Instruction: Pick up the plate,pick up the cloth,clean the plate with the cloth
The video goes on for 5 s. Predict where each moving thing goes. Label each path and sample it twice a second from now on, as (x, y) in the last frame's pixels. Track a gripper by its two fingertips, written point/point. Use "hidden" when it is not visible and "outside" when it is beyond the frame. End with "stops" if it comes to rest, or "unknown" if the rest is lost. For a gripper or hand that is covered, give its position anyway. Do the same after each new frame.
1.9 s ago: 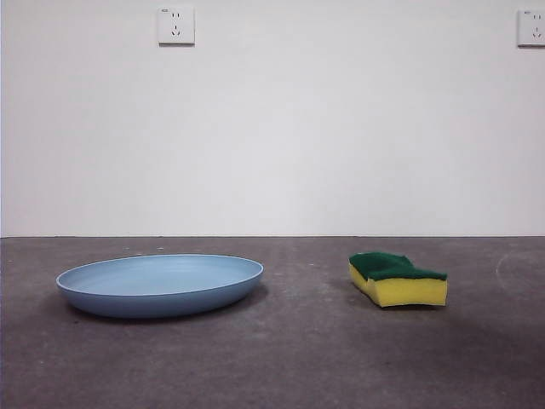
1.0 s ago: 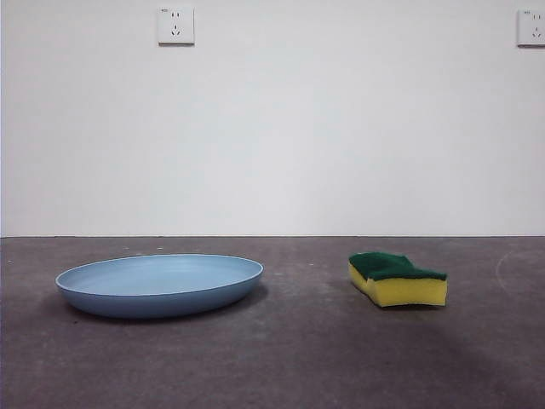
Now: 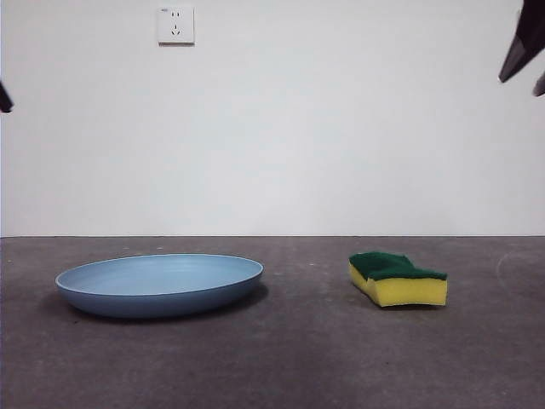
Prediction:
blue plate: (159, 285) (159, 285) (159, 285) (159, 285) (159, 285) (159, 284) (162, 205) (132, 133) (126, 135) (136, 162) (247, 154)
yellow and green sponge: (397, 279) (397, 279) (397, 279) (397, 279) (397, 279) (397, 279) (397, 279) (398, 279) (402, 278) (375, 199) (307, 128)
left gripper: (9, 109)/(0, 122) (75, 141)/(27, 161) (108, 240)/(62, 247) (113, 263)/(68, 267) (114, 263)/(69, 268) (100, 283)/(88, 285) (101, 180)/(89, 180) (70, 107)/(60, 107) (66, 109)/(55, 109) (77, 134)/(67, 134) (177, 136)/(166, 137)
right gripper: (502, 80)/(536, 94) (476, 70)/(543, 99) (476, 70)/(543, 99) (477, 71)/(543, 100) (479, 75)/(543, 104) (480, 79)/(543, 108) (405, 137)/(484, 162) (360, 213)/(418, 216) (380, 273)/(416, 265) (367, 199)/(387, 193) (300, 122)/(318, 123)

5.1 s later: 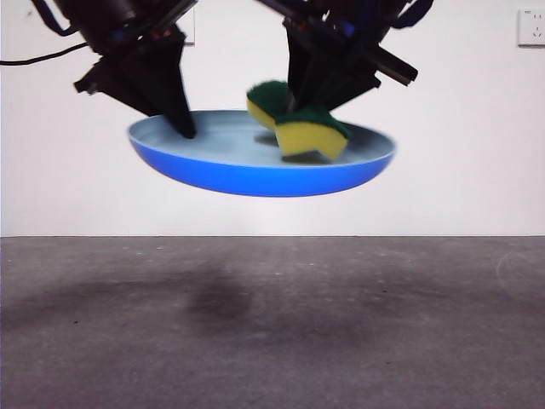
blue plate: (262, 153) (278, 156) (279, 152) (285, 131) (273, 152) (257, 161) (209, 202) (190, 267) (188, 287) stops
yellow and green sponge: (298, 120) (290, 142) (290, 157) (226, 121) (305, 153) (307, 149) (288, 103) (344, 25) (389, 53) (383, 207) (380, 271)
left gripper: (191, 135)/(181, 136) (206, 130)/(195, 132) (202, 127)/(192, 128) (203, 116)/(192, 118) (193, 128)/(183, 130) (181, 138)/(171, 139) (146, 169)/(136, 169) (133, 249)/(123, 249) (154, 236)/(108, 239) (153, 99)/(93, 114) (92, 82)/(24, 104)
right gripper: (291, 113)/(308, 115) (283, 137)/(301, 136) (280, 155)/(299, 152) (213, 126)/(234, 123) (292, 160)/(311, 155) (298, 151)/(315, 147) (275, 99)/(295, 99) (322, 30)/(344, 22) (373, 54)/(393, 49) (373, 208)/(391, 202) (362, 272)/(391, 264)

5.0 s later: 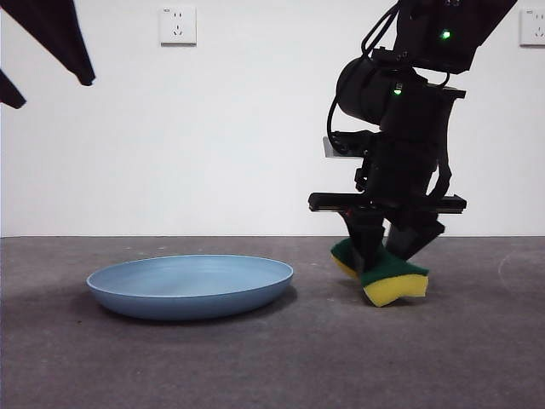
left gripper: (89, 83)/(20, 105) (85, 75)/(18, 98) (63, 75)/(59, 77) (32, 135)/(29, 140) (34, 135)/(30, 141) outside outside outside outside outside outside
right gripper: (362, 273)/(392, 265) (349, 228)/(427, 227) (367, 75)/(383, 80) (429, 129)/(433, 135) (428, 124)/(433, 131) (428, 124)/(433, 131) (428, 124)/(433, 131) (429, 124)/(433, 131) outside outside outside

